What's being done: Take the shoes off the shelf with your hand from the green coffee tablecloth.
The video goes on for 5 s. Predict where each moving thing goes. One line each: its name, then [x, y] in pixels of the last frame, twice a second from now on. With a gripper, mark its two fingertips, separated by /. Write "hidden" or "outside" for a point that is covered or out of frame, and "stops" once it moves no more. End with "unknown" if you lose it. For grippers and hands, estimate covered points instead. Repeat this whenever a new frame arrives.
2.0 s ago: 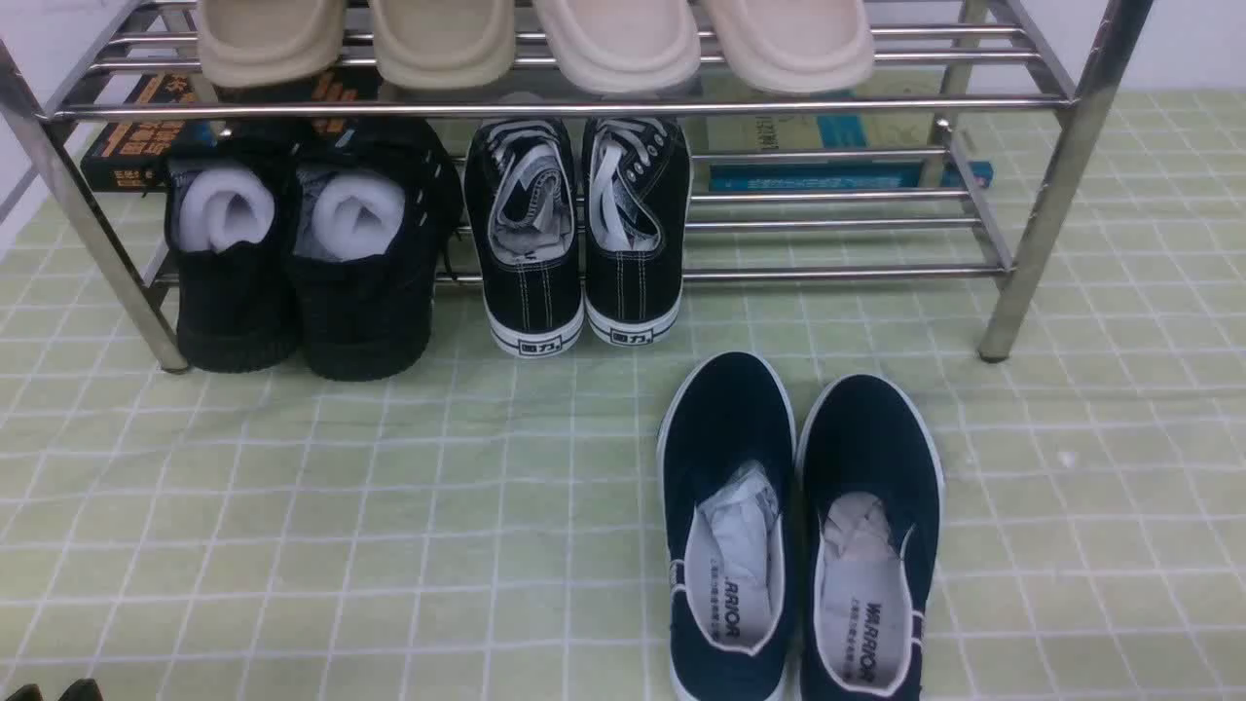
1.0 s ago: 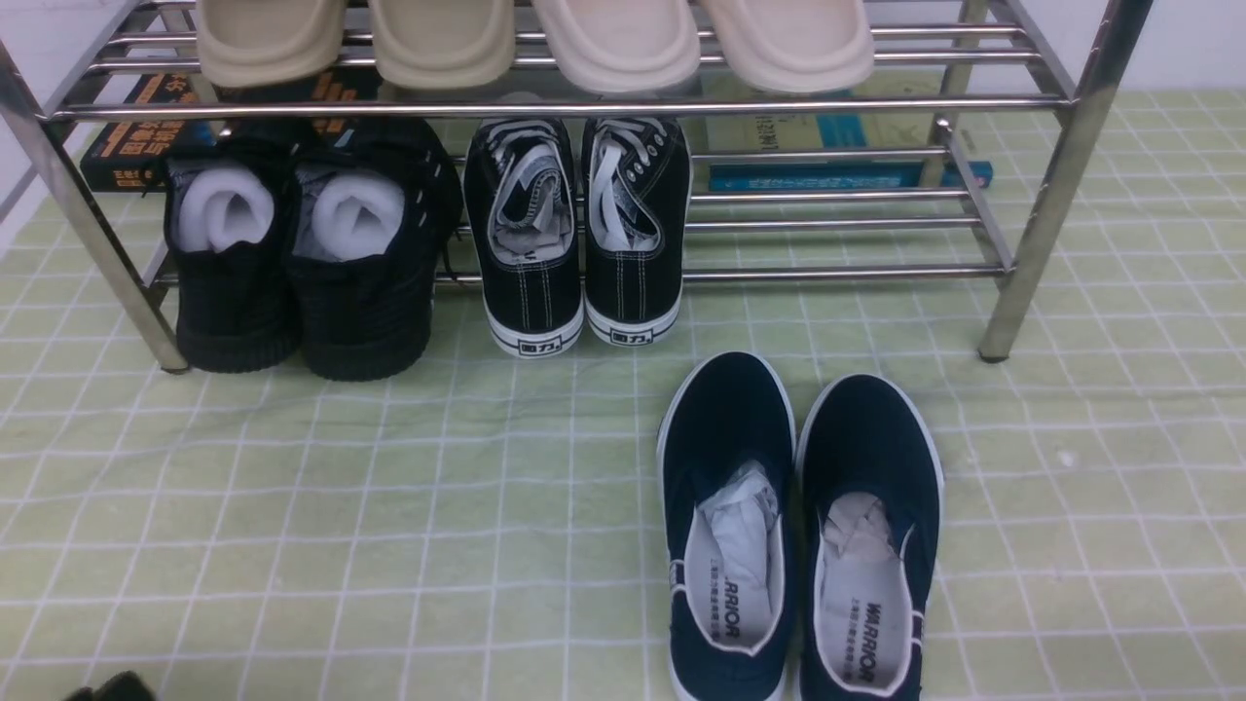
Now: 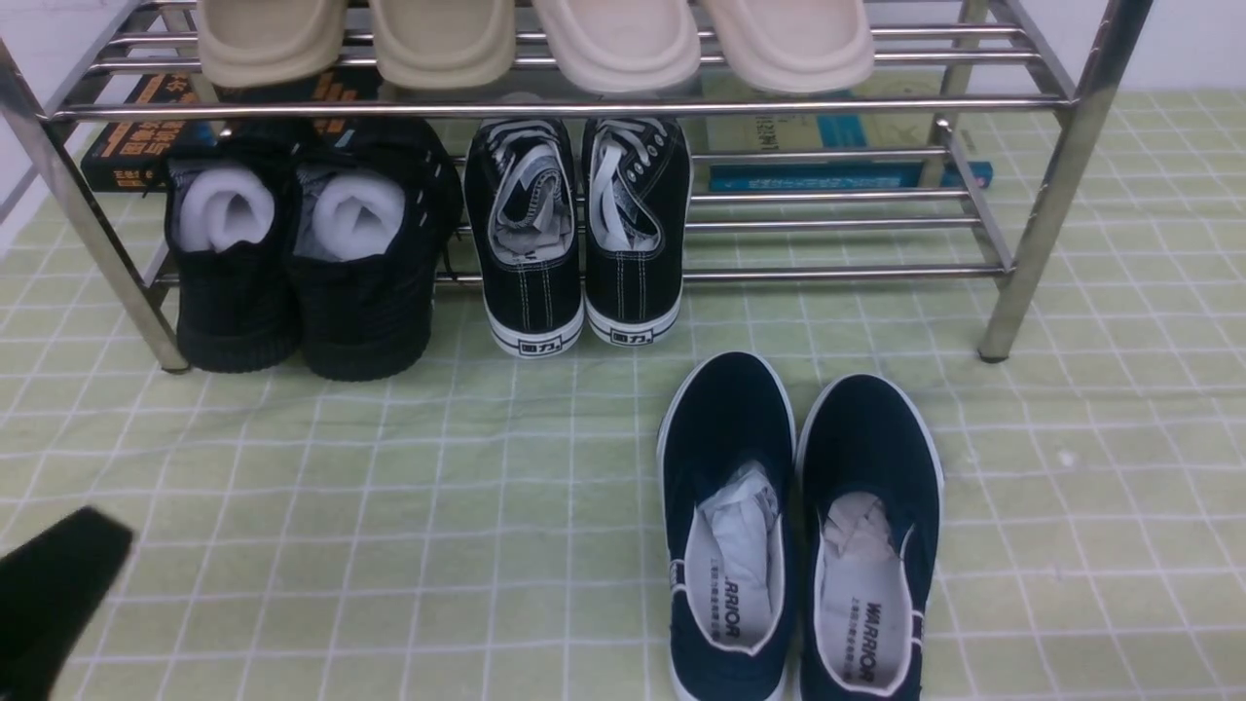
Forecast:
black knit sneaker (left shoe): [237, 241] [237, 241] [237, 241] [237, 242] [237, 246] [160, 283] [105, 394] [193, 594] [252, 559] [276, 567] [316, 549]
robot's left gripper: [98, 528]/[98, 526] [221, 424]/[239, 417] [93, 237]/[166, 221] [135, 242]/[199, 226] [191, 248]/[202, 246] [59, 221]/[62, 220] outside [25, 694]/[29, 692] [131, 568]/[135, 565] [173, 579]/[180, 574] [223, 546]/[229, 540]

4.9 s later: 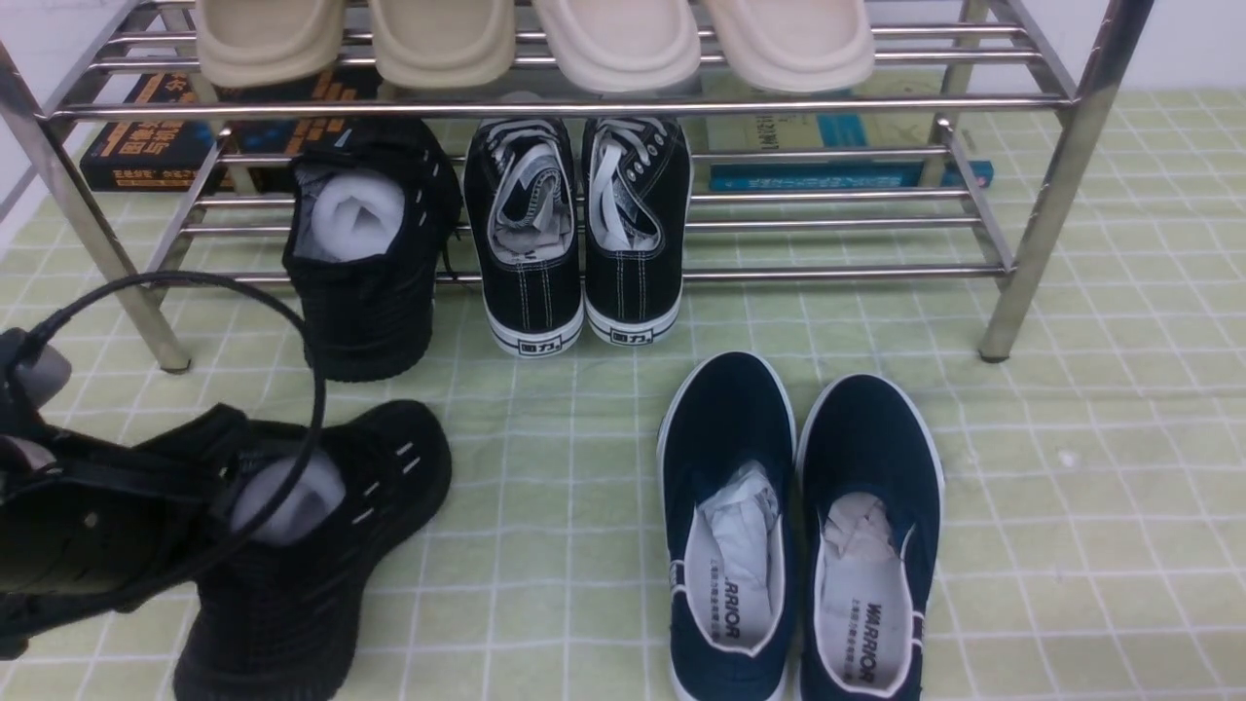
black knit sneaker (left shoe): [306, 549] [356, 547] stops
black knit sneaker (right shoe): [370, 243] [370, 243] [370, 243] [370, 243] [370, 243] [370, 245] [370, 253] [346, 259] [292, 282] [254, 402] [278, 525]
robot's left gripper: [214, 541]/[220, 535] [268, 603]/[299, 583] [138, 383]/[223, 357] [263, 219]/[322, 202] [293, 226]/[350, 221] [267, 240]/[326, 242] [290, 286]/[343, 289] [302, 266]/[304, 266] [210, 279]/[212, 278] [98, 402]/[100, 401] [186, 504]/[190, 503]

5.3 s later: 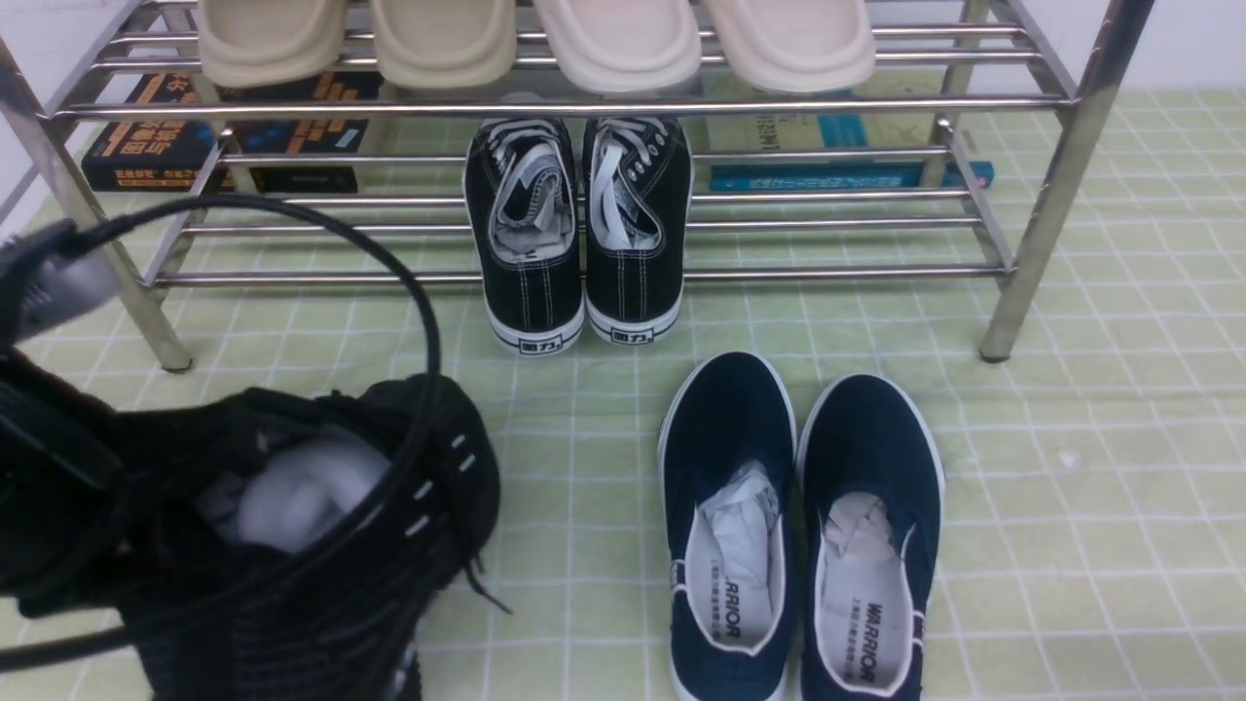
black knit sneaker (right shoe): [317, 553] [456, 545] [530, 558] [551, 562] [560, 528] [564, 503] [549, 513] [522, 541] stops
robot's left gripper: [217, 571]/[221, 569] [379, 599]/[384, 597] [471, 610]/[477, 607] [497, 561]/[502, 557] [502, 528]/[508, 525] [516, 451]/[521, 448] [515, 486]/[520, 483] [448, 525]/[454, 522] [423, 589]/[471, 568] [405, 447]/[481, 435] outside

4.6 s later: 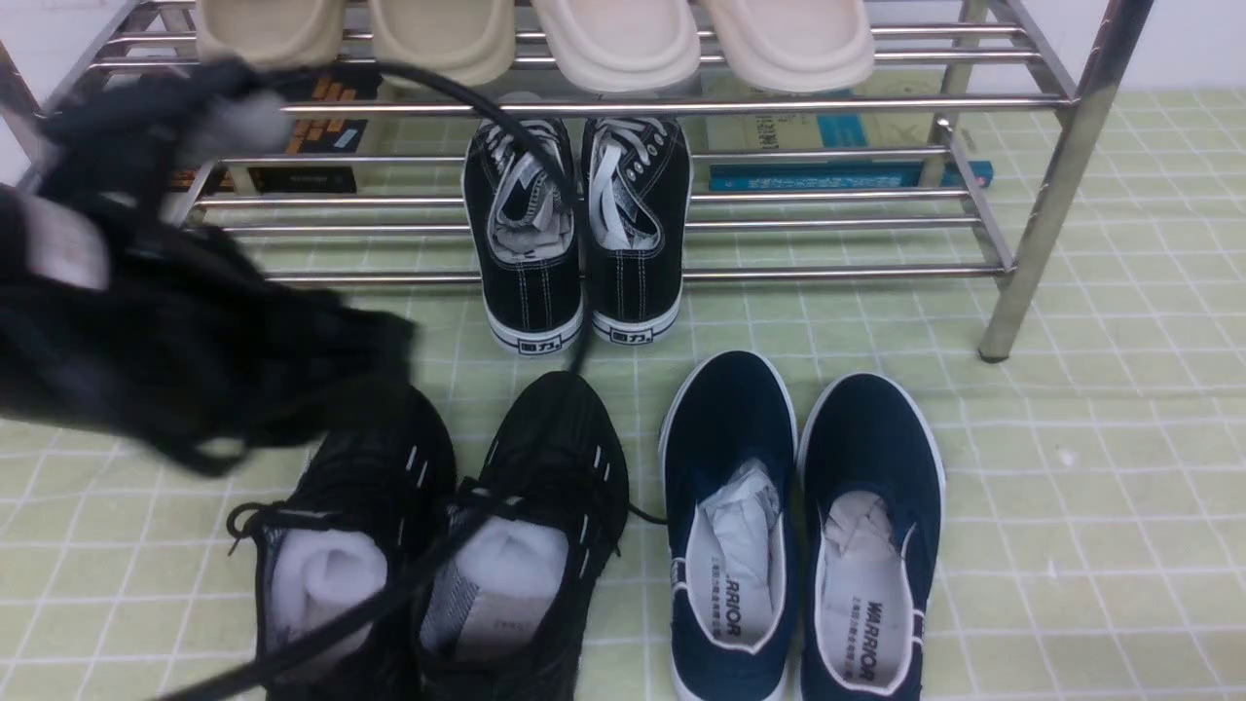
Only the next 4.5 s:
robot's left gripper: [331, 396]/[388, 393] [42, 554]/[42, 554] [191, 596]/[192, 595] [191, 649]/[194, 649] outside outside outside outside stops

